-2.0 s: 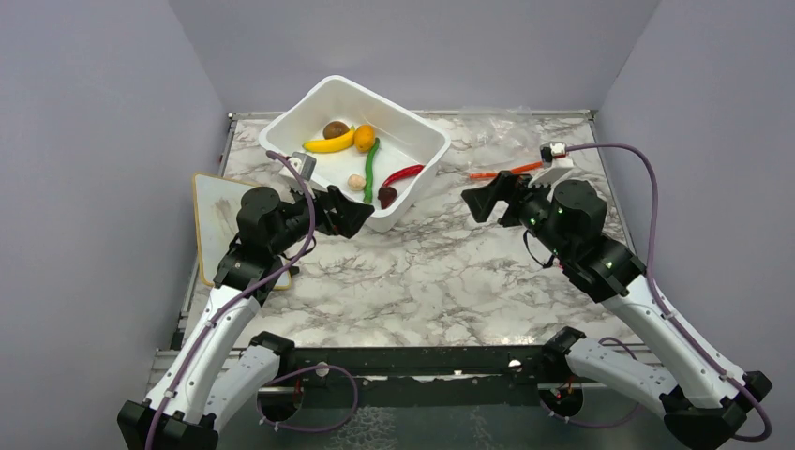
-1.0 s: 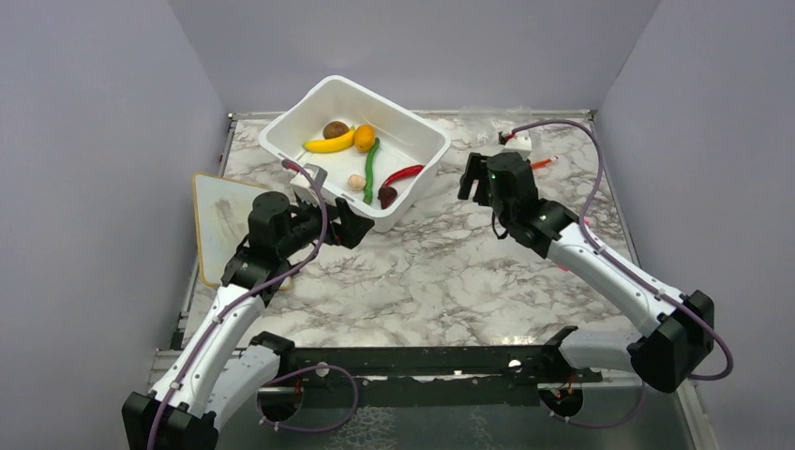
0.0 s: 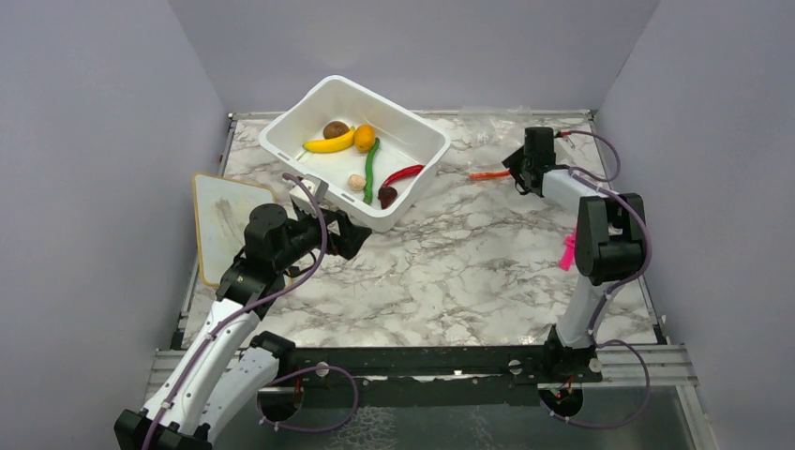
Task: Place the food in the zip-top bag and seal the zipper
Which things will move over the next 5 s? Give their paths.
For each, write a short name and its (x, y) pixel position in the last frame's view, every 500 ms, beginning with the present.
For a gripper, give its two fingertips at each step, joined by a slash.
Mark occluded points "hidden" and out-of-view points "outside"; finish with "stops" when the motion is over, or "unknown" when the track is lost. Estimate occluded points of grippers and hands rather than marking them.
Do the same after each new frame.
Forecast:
clear zip-top bag with orange zipper: (503, 142) (503, 142) (503, 142) (503, 146) (503, 153) (507, 176) (514, 190) (500, 200) (469, 223) (470, 230) (471, 232)
robot's left gripper: (341, 214)/(371, 229) (340, 215)/(370, 230) (339, 215)/(370, 230) (339, 215)/(370, 230) (339, 215)/(369, 231) (348, 221)/(375, 236) (362, 216)/(387, 233) (390, 220)/(412, 239) (430, 232)/(449, 253) (466, 250)/(485, 269) (469, 240)/(486, 254)
robot's right gripper: (509, 163)/(518, 175) (523, 161)/(527, 170) (519, 163)/(522, 172) (520, 169)/(521, 170) (522, 180)/(523, 181) (532, 199)/(532, 200) (544, 198)/(545, 199) (522, 191)/(523, 192) (484, 217)/(484, 217) stops

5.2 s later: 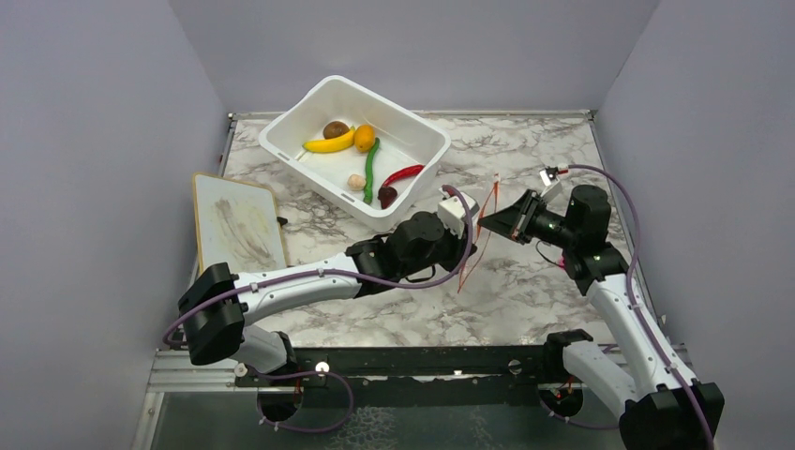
clear zip-top bag with orange zipper: (471, 232) (474, 232) (476, 232) (479, 231) (486, 227) (489, 226) (490, 228) (491, 226) (499, 223) stops
robot's left gripper: (473, 245)/(476, 247) (471, 241)/(471, 241) (469, 240)/(469, 240) (469, 239)/(469, 239) (463, 234)/(463, 234) (447, 239)/(466, 247) (459, 232)/(487, 248) (470, 209)/(502, 229) (468, 213)/(468, 214) (452, 233)/(454, 234) (452, 213)/(474, 222)
robot's right gripper: (480, 221)/(480, 221) (483, 215)/(488, 218) (493, 212)/(500, 217) (491, 221)/(498, 227) (499, 212)/(500, 213) (507, 211)/(508, 211) (493, 219)/(495, 220) (491, 213)/(492, 213) (502, 197)/(503, 197) (510, 212)/(512, 212) (504, 221)/(505, 221)

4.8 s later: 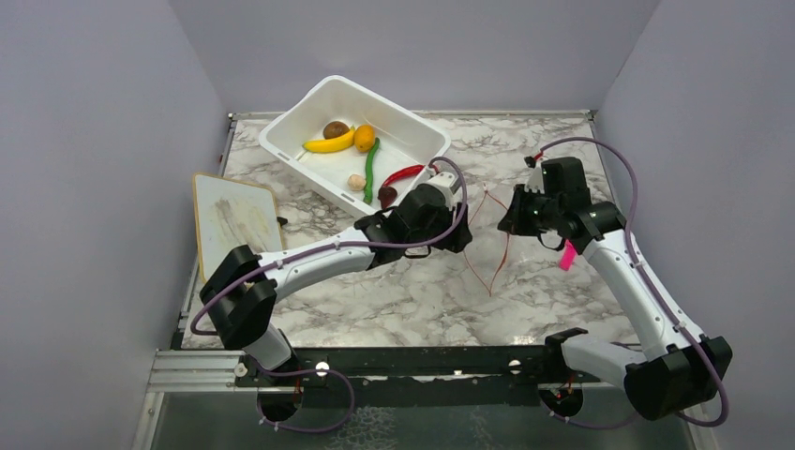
clear zip-top bag with orange zipper: (493, 237) (510, 220) (508, 225) (486, 238) (480, 238) (478, 239) (476, 245) (471, 244) (467, 241) (464, 240) (459, 238)
orange fruit: (364, 138) (364, 138) (364, 138) hidden (364, 138) hidden (369, 124) (388, 147) (421, 190) (440, 227) (438, 232)
robot's left gripper: (451, 229)/(470, 236) (429, 168)/(454, 177) (388, 153)/(413, 160) (360, 131)/(391, 135) (356, 132)/(382, 136) (356, 142)/(376, 144) (360, 136)/(373, 136) (372, 151)/(385, 151) (408, 199)/(419, 203) (432, 245)/(440, 249) (426, 242)/(437, 246)
robot's right gripper: (500, 225)/(501, 225) (523, 197)/(525, 197) (511, 210)/(512, 210) (479, 231)/(480, 231) (475, 224)/(476, 224) (474, 225)/(475, 225) (472, 232)/(473, 232) (464, 228)/(465, 228) (458, 227)/(459, 227) (456, 224)/(457, 224) (452, 218)/(453, 218)

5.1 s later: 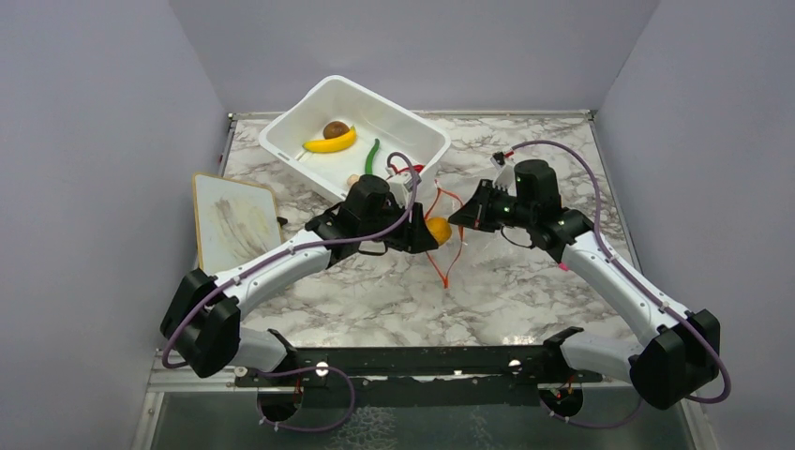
orange fruit: (436, 231) (441, 243) (449, 261) (453, 260) (455, 257) (460, 257) (460, 257) (461, 255) (462, 254) (467, 259) (467, 261)
yellow banana: (330, 143) (330, 143) (330, 143) (330, 143) (330, 143) (330, 143) hidden hidden hidden (343, 154) (339, 148)
robot's left gripper: (426, 241)/(437, 245) (424, 237)/(446, 245) (414, 217)/(436, 225) (373, 163)/(398, 170) (355, 132)/(379, 143) (339, 130)/(359, 142) (332, 135)/(352, 146) (333, 138)/(352, 149) (339, 143)/(350, 149) (344, 146)/(353, 151) (346, 135)/(357, 138)
robot's right gripper: (449, 219)/(450, 219) (448, 225)/(448, 226) (453, 223)/(454, 223) (458, 224)/(459, 224) (461, 222)/(462, 222) (466, 225)/(467, 225) (468, 222)/(469, 222) (470, 221)/(471, 221) (472, 220)/(473, 220) (472, 227)/(473, 228) (469, 230)/(471, 230)

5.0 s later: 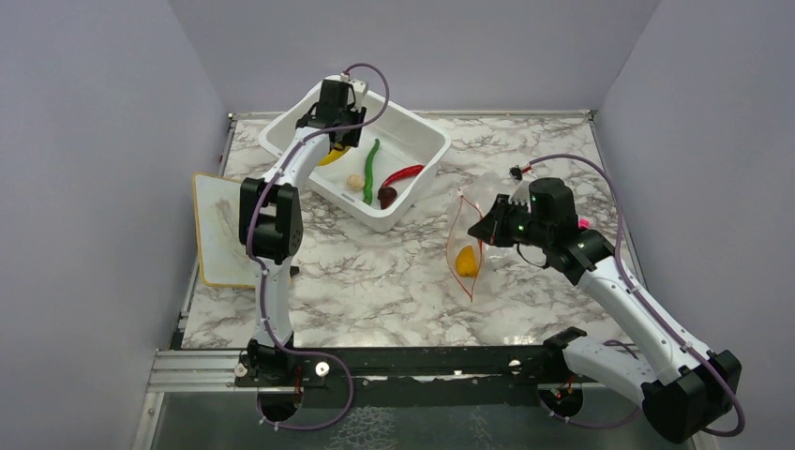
clear zip-top bag with orange zipper: (473, 240) (468, 243) (461, 246) (455, 251) (445, 245) (443, 244) (444, 244) (448, 241) (450, 238) stops
orange fruit: (467, 261) (461, 264) (453, 268) (446, 275) (431, 269) (429, 269) (431, 269) (436, 267) (436, 262) (446, 253) (445, 244)
yellow banana: (339, 148) (351, 143) (369, 153) (390, 178) (427, 199) (441, 215) (438, 222) (434, 226) (430, 232) (430, 240) (431, 241)
robot's left gripper: (346, 135)/(357, 138) (359, 126)/(370, 127) (372, 128)/(380, 129) (394, 167)/(400, 170) (431, 188)/(434, 194) (447, 209)/(450, 216) (441, 221)/(446, 229) (437, 222)/(443, 230) (432, 228)/(438, 236) (436, 239)/(442, 249) (436, 243)/(442, 251)
robot's right gripper: (470, 230)/(471, 230) (465, 232)/(466, 232) (457, 236)/(458, 236) (447, 238)/(448, 238) (442, 227)/(442, 228) (441, 227)/(442, 228) (441, 229)/(442, 229) (444, 221)/(444, 222) stops

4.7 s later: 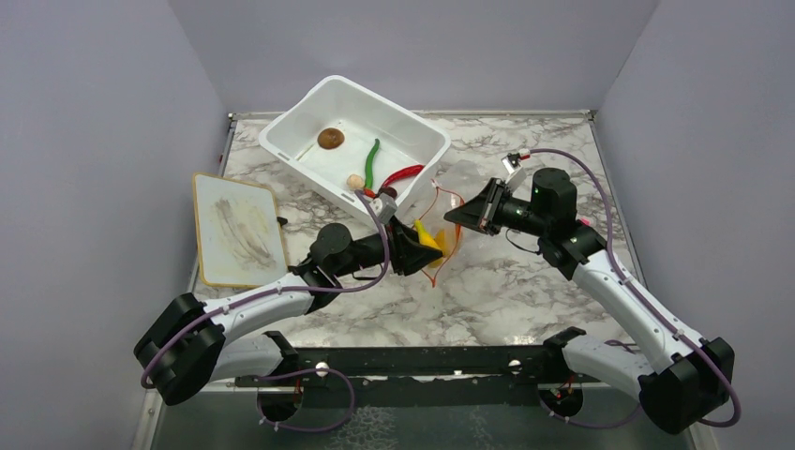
orange fruit: (443, 244) (447, 244) (453, 247) (463, 252) (470, 254) (472, 253) (471, 253) (476, 243) (483, 247) stops
yellow banana: (429, 245) (432, 238) (434, 242) (434, 254) (440, 265) (441, 266) (442, 263) (452, 258) (457, 263) stops
robot's left gripper: (437, 241)/(443, 252) (439, 236)/(446, 243) (433, 227)/(452, 244) (407, 217)/(430, 231) (396, 222)/(422, 237) (425, 231)/(426, 231) (434, 224)/(434, 224) (436, 223)/(436, 223) (438, 228)/(441, 228) (404, 194)/(425, 199) (361, 150)/(381, 153)
robot's right gripper: (445, 216)/(446, 216) (445, 218)/(445, 219) (444, 223)/(445, 223) (445, 218)/(446, 218) (449, 219)/(450, 219) (450, 216)/(455, 216) (441, 226)/(454, 226) (451, 226)/(455, 226) (469, 209)/(470, 209) (465, 224)/(466, 224) (460, 216)/(461, 216)

